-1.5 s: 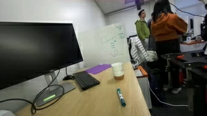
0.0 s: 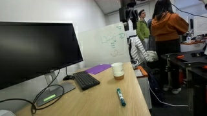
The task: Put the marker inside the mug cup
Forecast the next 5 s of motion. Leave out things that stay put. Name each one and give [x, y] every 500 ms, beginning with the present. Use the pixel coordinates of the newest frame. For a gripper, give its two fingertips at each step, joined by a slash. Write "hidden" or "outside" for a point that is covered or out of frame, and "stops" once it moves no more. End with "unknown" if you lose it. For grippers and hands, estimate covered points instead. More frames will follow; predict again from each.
green and white marker: [121, 97] [121, 97] [121, 97] [121, 97] [121, 97] [121, 97] [121, 97] [122, 95] [114, 83] [112, 64] [114, 59]
gripper: [134, 30]/[127, 31] [130, 54]/[118, 57] [126, 71]/[111, 74] [129, 82]/[114, 85] [127, 85]/[112, 90] [128, 87]/[115, 91] [126, 90]/[118, 93] [123, 91]/[120, 92] [114, 79]/[110, 80] [113, 60]/[110, 60] [115, 50]/[113, 50]

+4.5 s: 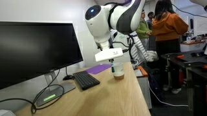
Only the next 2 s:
green and white marker: [112, 65] [114, 59] hidden hidden [117, 69]
gripper: [113, 61]/[110, 61] [115, 50]/[113, 51] [116, 49]/[114, 49] [117, 54]/[114, 54] [119, 57]/[112, 58]

